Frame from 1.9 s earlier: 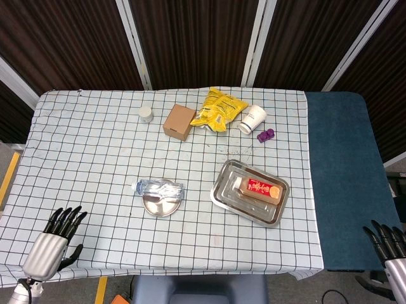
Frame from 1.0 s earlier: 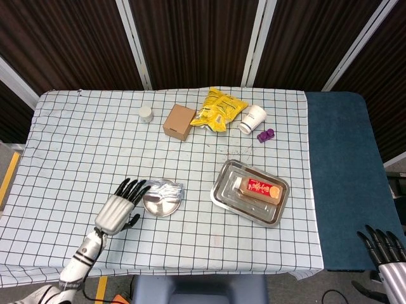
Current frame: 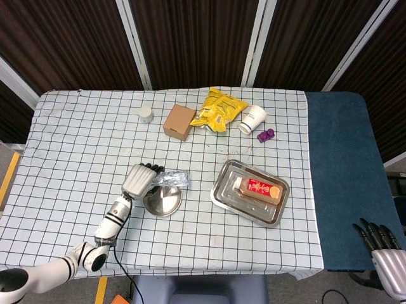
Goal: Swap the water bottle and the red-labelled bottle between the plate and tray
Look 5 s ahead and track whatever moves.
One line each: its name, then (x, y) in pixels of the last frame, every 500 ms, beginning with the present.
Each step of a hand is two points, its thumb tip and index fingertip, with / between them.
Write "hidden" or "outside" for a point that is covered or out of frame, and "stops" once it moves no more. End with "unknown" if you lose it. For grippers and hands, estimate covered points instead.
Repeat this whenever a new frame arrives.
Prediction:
clear water bottle: (164, 178) (168, 155) (175, 161) stops
red-labelled juice bottle: (258, 189) (258, 189) (258, 189) (258, 189) (258, 189) (258, 189) (258, 191) (235, 210) (209, 232) (203, 231) (202, 230)
left robot hand: (157, 187)/(164, 168) (164, 163)/(167, 145) (166, 168)/(174, 143) (145, 177)/(153, 149) (80, 208)/(81, 176) (68, 212)/(67, 180) (68, 212)/(67, 179) (66, 212)/(65, 179) (65, 212)/(63, 179) stops
right robot hand: (349, 273)/(353, 224) (348, 271)/(353, 222) (341, 268)/(346, 220) (319, 257)/(323, 209) (269, 218)/(268, 176) (256, 203)/(256, 169) (254, 202)/(256, 176) (234, 221)/(231, 195) (210, 243)/(202, 216) (207, 237)/(194, 203) (199, 195)/(191, 158)

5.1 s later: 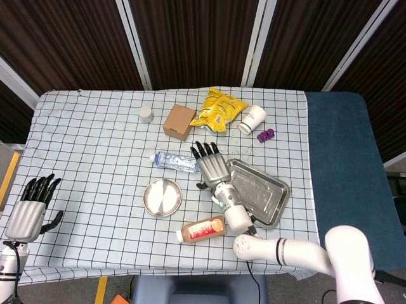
clear water bottle: (175, 161) (175, 161) (175, 168) (177, 155) (241, 169) (259, 189) (260, 194) (262, 196) stops
left robot hand: (62, 211)/(61, 179) (56, 210)/(54, 178) (55, 210)/(53, 177) (56, 211)/(54, 179) (73, 219)/(75, 187) (77, 222)/(81, 189) (79, 223)/(82, 191) (102, 236)/(111, 205) (137, 256)/(154, 227) (195, 253)/(216, 226) (199, 245)/(218, 218)
right robot hand: (197, 185)/(191, 148) (182, 175)/(179, 140) (176, 181)/(177, 156) (178, 168)/(180, 143) (244, 183)/(247, 156) (261, 201)/(263, 175) (266, 207)/(261, 170) (288, 218)/(287, 177) (315, 232)/(323, 187) (332, 239)/(343, 193) (330, 239)/(339, 191)

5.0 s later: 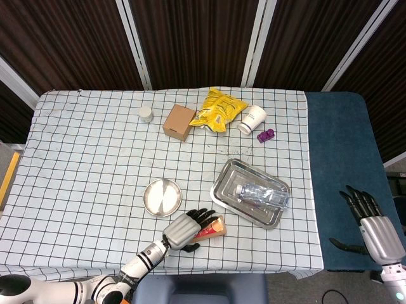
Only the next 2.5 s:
red-labelled juice bottle: (202, 230) (202, 228) (193, 213) (167, 193) (162, 193) (162, 195)
left robot hand: (199, 245)/(218, 218) (202, 240)/(215, 215) (192, 225)/(204, 201) (166, 204)/(177, 181) (156, 208)/(173, 178) (145, 208)/(161, 177)

